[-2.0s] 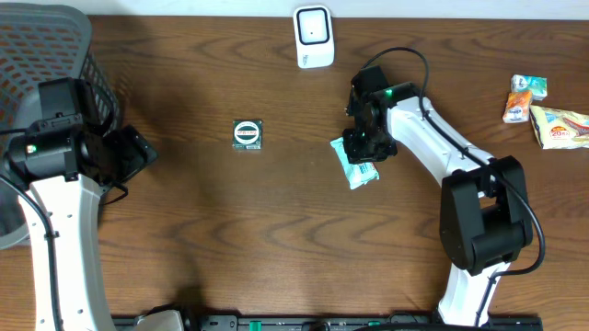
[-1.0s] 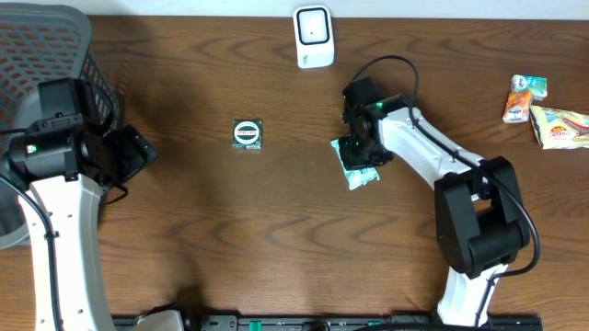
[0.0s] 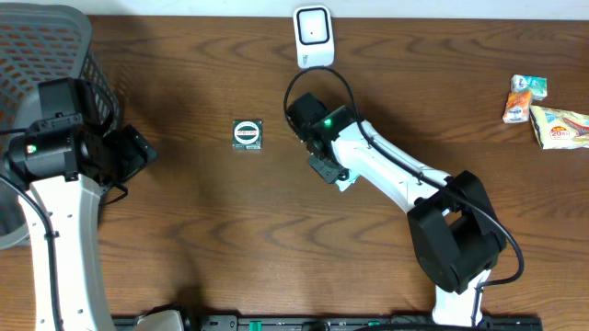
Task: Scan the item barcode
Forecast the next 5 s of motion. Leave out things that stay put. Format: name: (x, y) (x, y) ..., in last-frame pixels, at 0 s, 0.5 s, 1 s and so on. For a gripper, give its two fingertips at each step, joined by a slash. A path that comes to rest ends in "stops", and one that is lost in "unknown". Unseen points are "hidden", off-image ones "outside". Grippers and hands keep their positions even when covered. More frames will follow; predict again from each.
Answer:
teal wipes packet: (339, 165) (339, 165) hidden hidden (339, 154) (339, 154) hidden (330, 161) (318, 166) (353, 179) (364, 176)
robot's right gripper: (340, 162)/(340, 162) (314, 187)/(317, 187) (327, 200)/(332, 201) (354, 176)/(359, 177) (336, 158)/(358, 153) (330, 163)/(347, 145) (335, 168)/(346, 155) (328, 163)/(328, 163) (320, 170)/(320, 170) (364, 176)/(375, 182) (390, 174)/(397, 178)

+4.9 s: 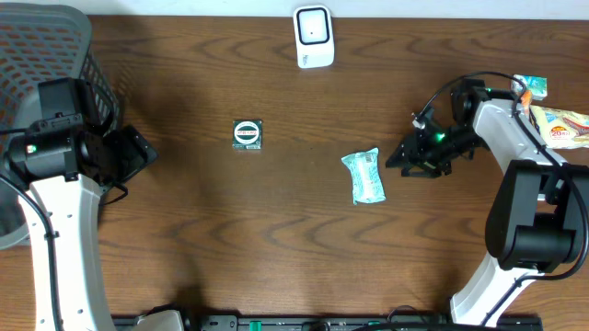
teal wipes packet: (364, 176) (364, 176) (362, 175) (358, 169) (354, 161) (350, 154) (349, 165) (350, 172) stops
robot's right gripper: (389, 166)/(401, 173) (379, 206)/(379, 206) (376, 206)/(376, 206) (377, 162)/(381, 163) (355, 116)/(360, 117) (336, 119)/(348, 118) (328, 151)/(340, 149) (326, 171)/(346, 166) (353, 162)/(380, 168) (351, 174)/(376, 188) (351, 169)/(365, 179)

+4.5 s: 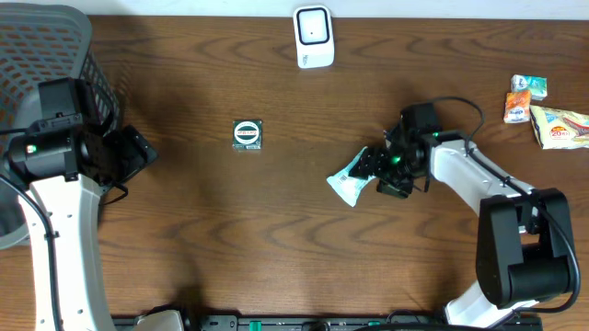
teal wipes packet: (352, 177) (353, 175) (354, 174) (353, 166) (346, 130) (325, 111) (318, 111) (314, 114) (316, 115) stops
robot's right gripper: (351, 174)/(376, 188) (351, 169)/(365, 179) (354, 170)/(362, 175) (357, 175)/(357, 175) (347, 132)/(347, 132) (319, 108)/(319, 108) (318, 109)/(318, 109) (313, 112)/(313, 112) (315, 114)/(315, 114) (317, 115)/(317, 115) (314, 119)/(314, 119)

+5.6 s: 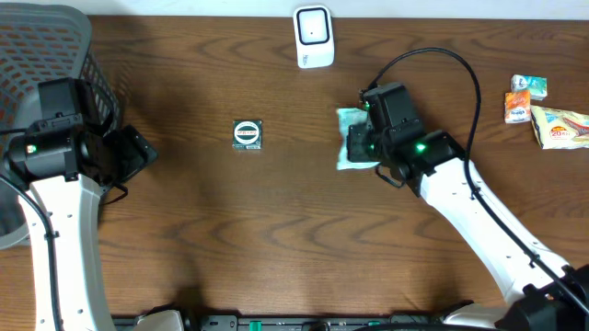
teal wipes packet: (356, 138) hidden hidden (385, 172) (385, 172) hidden (380, 173) (354, 175) (335, 180) (352, 184) (352, 184)
robot's right gripper: (357, 136)/(357, 136) (399, 154)/(399, 153) (377, 175)/(391, 168) (326, 178)/(345, 165) (355, 177)/(377, 166) (369, 173)/(389, 163) (380, 168)/(381, 168) (326, 150)/(327, 150) (333, 177)/(337, 178) (375, 161)/(387, 166) (345, 178)/(359, 175)

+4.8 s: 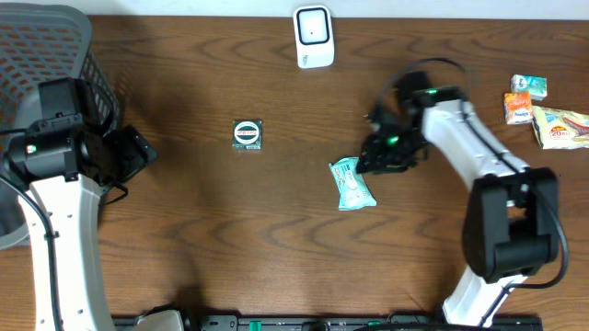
teal wipes packet: (352, 184) (352, 184) (352, 183) (329, 115) (318, 46) (318, 18) (321, 15) (436, 51) (487, 77) (492, 89) (491, 89)
robot's right gripper: (357, 171)/(370, 171) (342, 179)/(356, 176) (350, 182)/(351, 182) (327, 114)/(328, 114) (316, 15)/(318, 15) (318, 18)/(319, 18) (322, 19)/(323, 18) (428, 29)/(429, 30) (513, 73)/(543, 80) (469, 81)/(501, 93) (399, 85)/(427, 95)

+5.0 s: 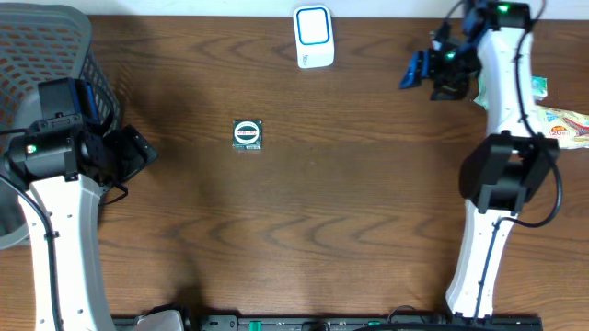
dark green box with round white label: (248, 134) (248, 134) (248, 134) hidden hidden hidden hidden hidden (296, 169) (297, 169) (302, 168)
robot's right gripper: (399, 85)/(427, 95) (309, 98)/(345, 97) (243, 124)/(282, 117) (226, 138)/(266, 129) (226, 135)/(266, 128) (246, 140)/(270, 135) (275, 165)/(295, 159) (279, 178)/(318, 163) (284, 160)/(319, 153) (279, 170)/(314, 164) (288, 171)/(310, 168)

